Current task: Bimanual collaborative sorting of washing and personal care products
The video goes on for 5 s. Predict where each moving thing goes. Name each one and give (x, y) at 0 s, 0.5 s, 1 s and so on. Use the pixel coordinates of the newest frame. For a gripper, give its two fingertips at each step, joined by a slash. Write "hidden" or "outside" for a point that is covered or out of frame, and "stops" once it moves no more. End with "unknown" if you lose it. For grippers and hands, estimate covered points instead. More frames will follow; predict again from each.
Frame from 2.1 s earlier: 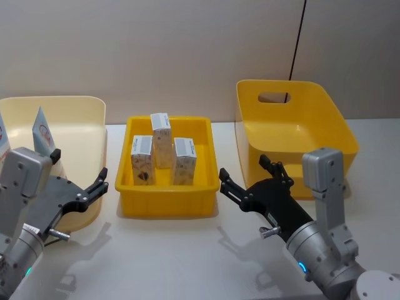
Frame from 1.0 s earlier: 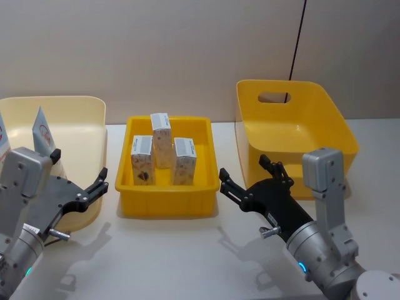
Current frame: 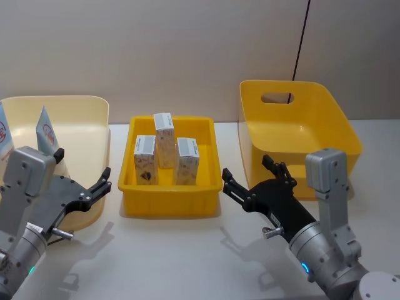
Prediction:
left gripper: (61, 151)/(107, 169) (61, 151)/(107, 169) (61, 151)/(107, 169) (60, 150)/(107, 168) (58, 149)/(106, 166) (57, 147)/(105, 163) (53, 154)/(101, 168) (31, 157)/(79, 166) (18, 159)/(67, 165) (10, 160)/(58, 162) (16, 154)/(62, 156)

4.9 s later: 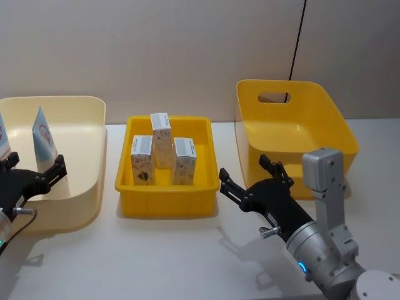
blue and white cleanser tube: (49, 154) (49, 154) (51, 154) (59, 153) (61, 153) (60, 139) (53, 115) (75, 118) (105, 128) (126, 137) (133, 145)
left gripper: (14, 155)/(61, 157) (25, 149)/(70, 151) (34, 145)/(74, 146) (45, 146)/(72, 144) (51, 145)/(70, 144) (49, 130)/(68, 128) (40, 107)/(61, 104) (63, 110)/(84, 108) (94, 119)/(115, 120) (117, 128)/(137, 131) (126, 135)/(146, 139)
right gripper: (223, 171)/(263, 158) (224, 171)/(264, 158) (224, 171)/(264, 158) (226, 171)/(266, 158) (226, 171)/(266, 158) (226, 171)/(266, 158) (226, 171)/(266, 158) (225, 171)/(266, 158) (225, 171)/(266, 158) (222, 171)/(262, 156) (216, 169)/(254, 152)

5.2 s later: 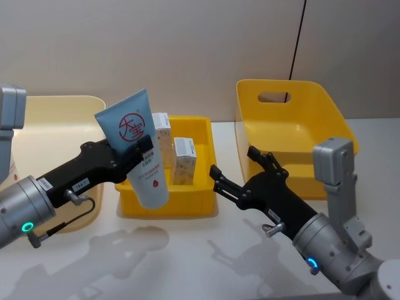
blue and white cleanser tube: (136, 148) (137, 149) (138, 149) (138, 149) (139, 149) (140, 149) (142, 149) (141, 150) (141, 151) (170, 141) (210, 118)
left gripper: (129, 137)/(149, 142) (130, 138)/(150, 143) (131, 139)/(151, 143) (131, 139)/(151, 143) (132, 139)/(152, 143) (133, 138)/(153, 143) (134, 138)/(155, 143) (134, 135)/(158, 145) (133, 132)/(164, 148) stops
right gripper: (213, 169)/(251, 150) (199, 177)/(233, 152) (175, 189)/(208, 160) (152, 197)/(185, 165) (134, 197)/(168, 165) (129, 192)/(160, 166) (127, 187)/(155, 168) (127, 186)/(153, 169) (128, 187)/(153, 169) (156, 174)/(183, 159) (193, 148)/(224, 137)

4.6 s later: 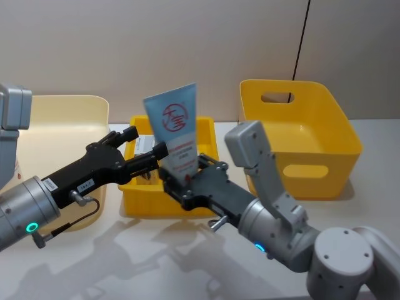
blue and white cleanser tube: (177, 139) (218, 113) (259, 87) (291, 68) (287, 80) (280, 93) (279, 113) (277, 133) (278, 139) stops
left gripper: (134, 131)/(164, 148) (133, 131)/(163, 148) (132, 132)/(162, 149) (131, 132)/(161, 149) (131, 132)/(161, 149) (131, 132)/(161, 149) (131, 132)/(161, 149) (131, 132)/(161, 149) (133, 132)/(163, 148) (133, 132)/(163, 149) (124, 137)/(157, 154)
right gripper: (162, 171)/(190, 157) (201, 143)/(232, 132) (239, 114)/(274, 108) (270, 93)/(307, 90) (269, 104)/(303, 101) (264, 113)/(296, 110) (259, 116)/(297, 111) (255, 119)/(298, 112) (255, 113)/(298, 104) (254, 106)/(297, 95) (249, 106)/(292, 94)

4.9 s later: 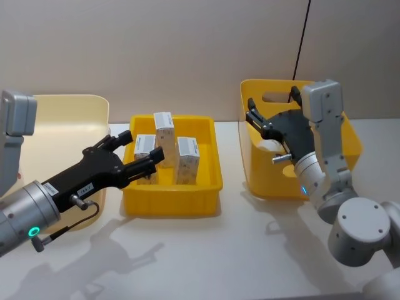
left gripper: (129, 136)/(160, 152) (107, 141)/(143, 159) (85, 147)/(127, 165) (65, 151)/(111, 169) (61, 151)/(107, 169) stops
right gripper: (251, 101)/(294, 89) (242, 126)/(284, 114) (233, 151)/(274, 138) (225, 171)/(266, 158) (220, 173)/(260, 159) (205, 171)/(244, 156) (191, 166)/(229, 151) (179, 161)/(217, 148) (168, 156)/(206, 144) stops

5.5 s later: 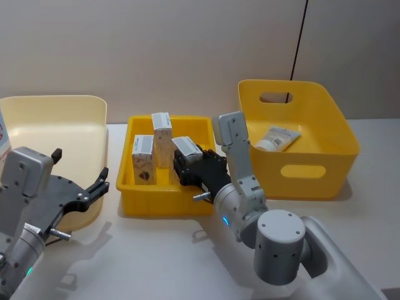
small white patterned carton: (184, 164) (187, 158) (211, 131) (240, 100) (270, 78) (307, 97) (324, 117) (310, 137) (300, 153) (299, 159) (299, 159)
right gripper: (177, 152)/(197, 148) (181, 147)/(201, 141) (205, 120)/(226, 115) (233, 87)/(256, 83) (264, 65)/(288, 61) (301, 83)/(326, 81) (319, 98)/(348, 97) (310, 109)/(346, 109) (301, 117)/(344, 116) (293, 115)/(340, 114) (289, 110)/(336, 109)

